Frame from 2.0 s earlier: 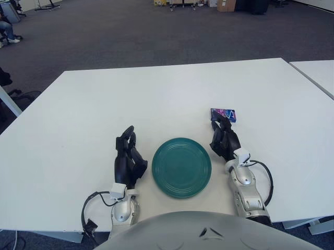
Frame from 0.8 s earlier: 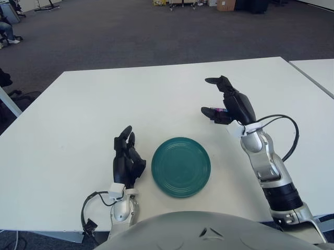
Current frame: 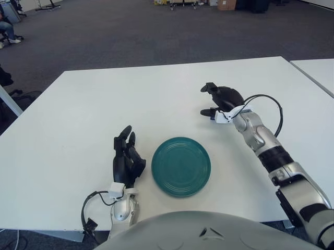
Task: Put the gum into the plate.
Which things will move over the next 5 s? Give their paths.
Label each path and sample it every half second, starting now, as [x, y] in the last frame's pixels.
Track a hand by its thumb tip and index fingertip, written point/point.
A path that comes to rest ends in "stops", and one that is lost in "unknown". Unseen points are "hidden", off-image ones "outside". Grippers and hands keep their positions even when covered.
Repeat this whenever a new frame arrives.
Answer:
blue and pink gum pack: [223, 115] [223, 115] [223, 115] [223, 115] [223, 115] [223, 115] [225, 115] [225, 116] [225, 115] [225, 114] [217, 96]
left robot hand: [130, 147]/[130, 126] [129, 147]/[129, 126] [129, 147]/[129, 126] [130, 147]/[129, 126] [130, 147]/[129, 126] [130, 146]/[129, 126] [130, 146]/[129, 126] [130, 143]/[131, 124] [132, 140]/[134, 122] stops
right robot hand: [201, 112]/[201, 91] [206, 120]/[205, 102] [209, 121]/[208, 102] [212, 121]/[211, 103] [215, 123]/[213, 105] [218, 124]/[216, 106] [221, 123]/[221, 108] [221, 122]/[221, 108] [222, 122]/[221, 107] [223, 120]/[222, 106] [216, 105]/[214, 88]

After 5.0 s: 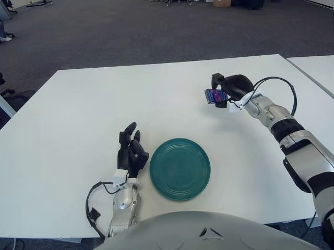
blue and pink gum pack: [217, 96] [208, 109] [198, 122] [189, 137] [185, 157] [183, 169] [179, 169] [178, 170] [174, 170] [172, 173] [170, 176]
left robot hand: [133, 140]/[135, 122] [133, 140]/[135, 123] [133, 141]/[136, 123] [134, 141]/[136, 123] [135, 141]/[137, 123] [136, 141]/[137, 123] [139, 143]/[139, 125] [140, 143]/[140, 126] [140, 144]/[139, 128] stops
right robot hand: [216, 105]/[214, 88] [209, 119]/[203, 101] [202, 133]/[191, 114] [196, 148]/[181, 128] [195, 166]/[175, 146] [195, 176]/[172, 158] [190, 175]/[169, 158] [189, 178]/[168, 160] [186, 180]/[165, 157] [186, 173]/[166, 149] [186, 167]/[166, 142]

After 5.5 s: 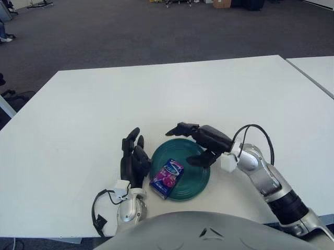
left robot hand: [137, 146]/[138, 128] [136, 147]/[138, 129] [136, 148]/[137, 130] [134, 150]/[136, 132] [133, 152]/[135, 134] [135, 153]/[135, 135] [136, 154]/[133, 134] [137, 156]/[136, 133] [136, 157]/[134, 133] stops
right robot hand: [187, 160]/[166, 134] [193, 142]/[186, 122] [200, 123]/[206, 109] [212, 122]/[213, 109] [225, 126]/[217, 113] [216, 132]/[211, 115] [216, 134]/[211, 115] [211, 140]/[204, 117] [210, 147]/[199, 122] stops

